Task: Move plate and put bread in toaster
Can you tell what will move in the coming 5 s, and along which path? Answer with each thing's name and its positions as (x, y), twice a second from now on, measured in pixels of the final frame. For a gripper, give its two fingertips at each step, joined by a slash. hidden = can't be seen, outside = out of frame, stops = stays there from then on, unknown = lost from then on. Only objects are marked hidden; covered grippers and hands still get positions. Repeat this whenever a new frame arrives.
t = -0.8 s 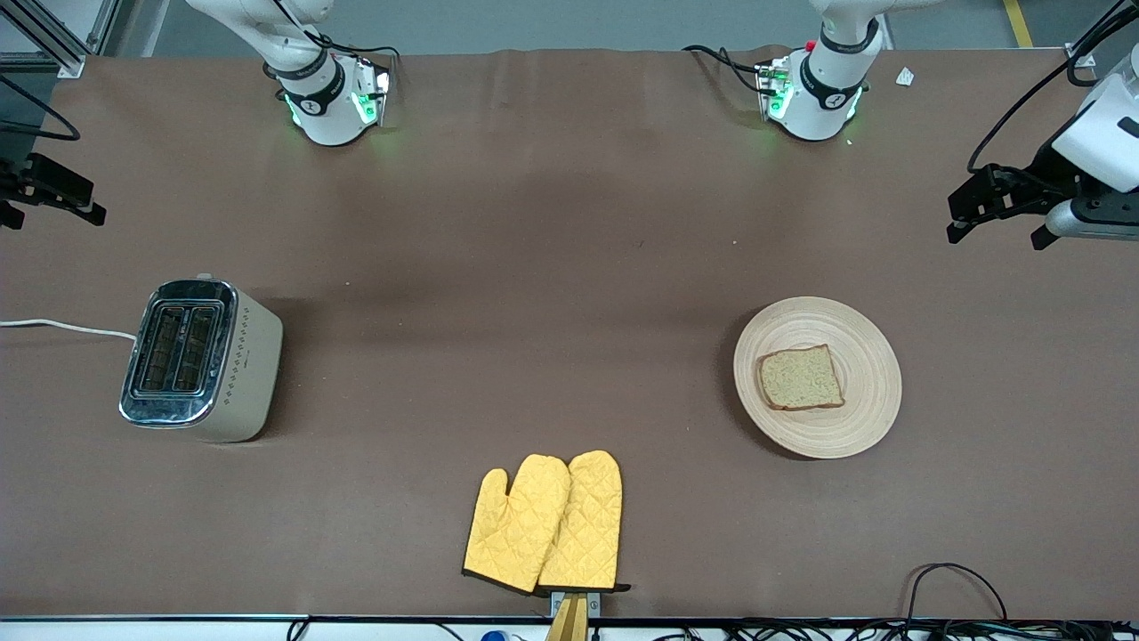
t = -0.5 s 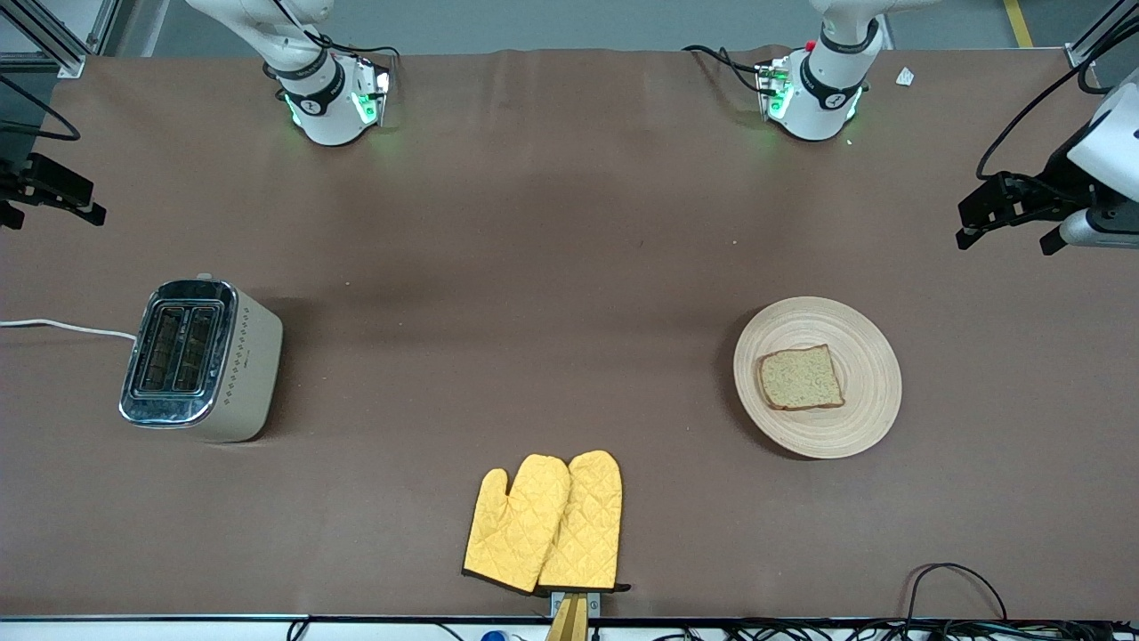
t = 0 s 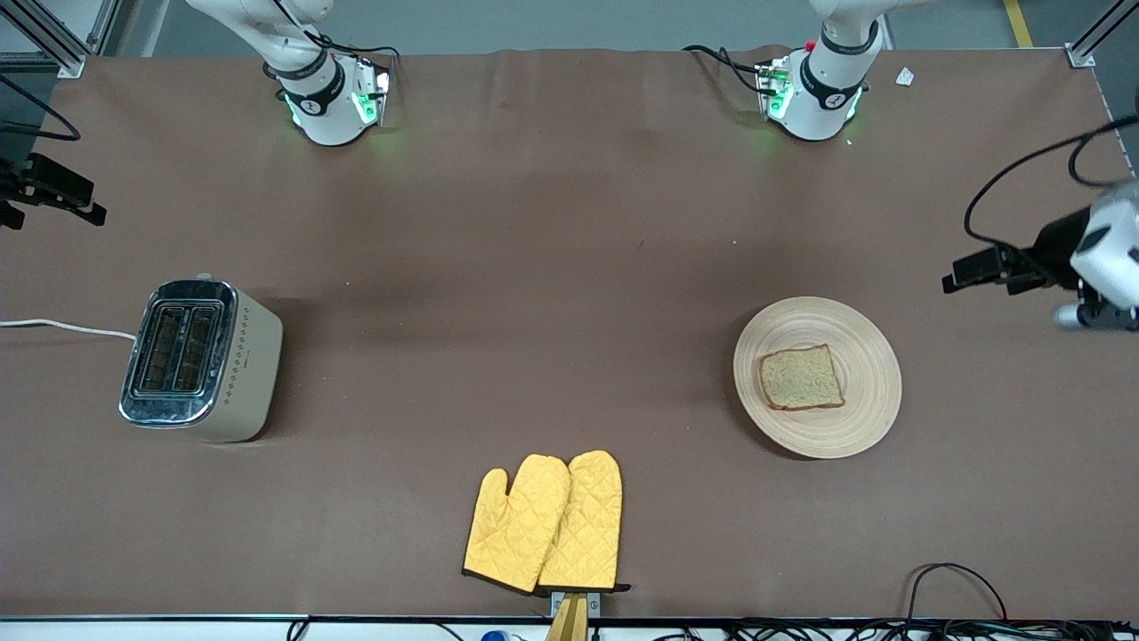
round wooden plate: (817, 377) (817, 377) (811, 377) (805, 376) (751, 374) (554, 367) (458, 353) (448, 351) stops
slice of bread: (801, 377) (801, 377) (795, 377) (789, 376) (734, 374) (537, 370) (443, 356) (434, 352) stops
robot's left gripper: (947, 288)/(1004, 290) (909, 348)/(930, 356) (881, 376)/(895, 385) (875, 383)/(879, 387) (827, 391)/(829, 393) (605, 386)/(607, 387) (506, 354)/(509, 355) (507, 367)/(523, 372) (608, 393)/(638, 403) (777, 400)/(819, 420) (935, 333)/(1004, 357)
robot's right gripper: (26, 223)/(102, 220) (34, 227)/(109, 224) (66, 246)/(137, 240) (163, 274)/(224, 273) (239, 319)/(292, 324) (342, 336)/(385, 354) (354, 333)/(399, 349) (379, 334)/(429, 340) (392, 350)/(436, 348) (385, 349)/(421, 345) (390, 351)/(419, 348)

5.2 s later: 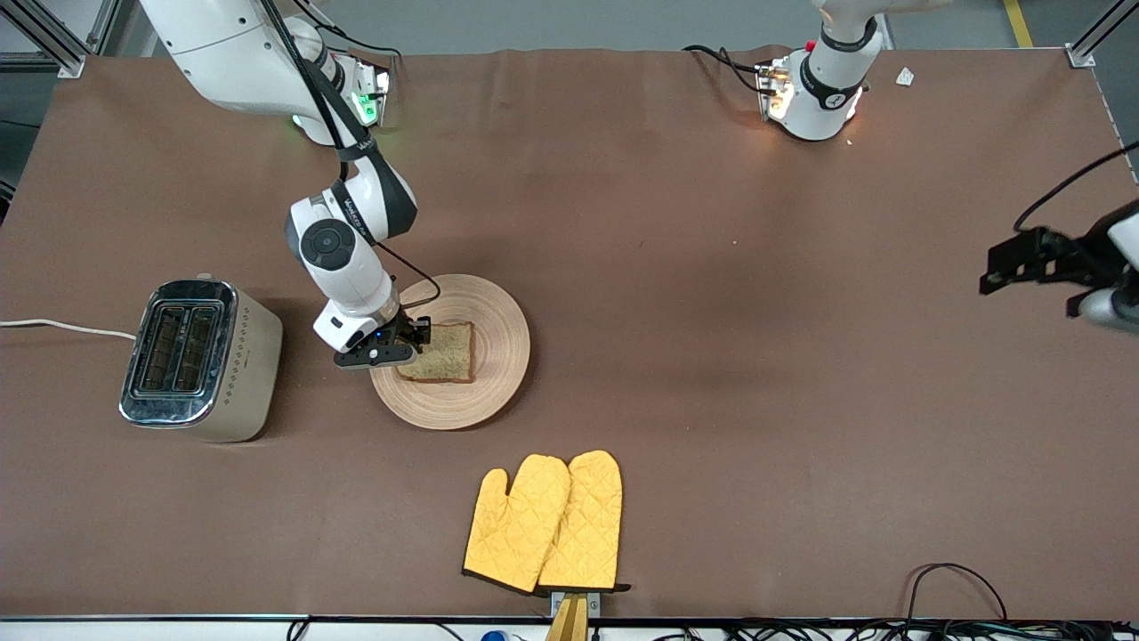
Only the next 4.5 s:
slice of bread: (434, 353) (434, 353) (434, 352) (419, 348) (344, 339) (244, 338) (184, 353) hidden hidden (183, 354)
robot's left gripper: (986, 287)/(1066, 308) (991, 282)/(1072, 289) (968, 250)/(1046, 255) stops
robot's right gripper: (391, 352)/(418, 349) (395, 355)/(417, 352) (400, 355)/(409, 354) (391, 349)/(394, 348) (309, 332)/(313, 331) (182, 324)/(187, 324) (102, 335)/(107, 335) (132, 360)/(137, 360) (162, 359)/(197, 358) (129, 322)/(206, 332)

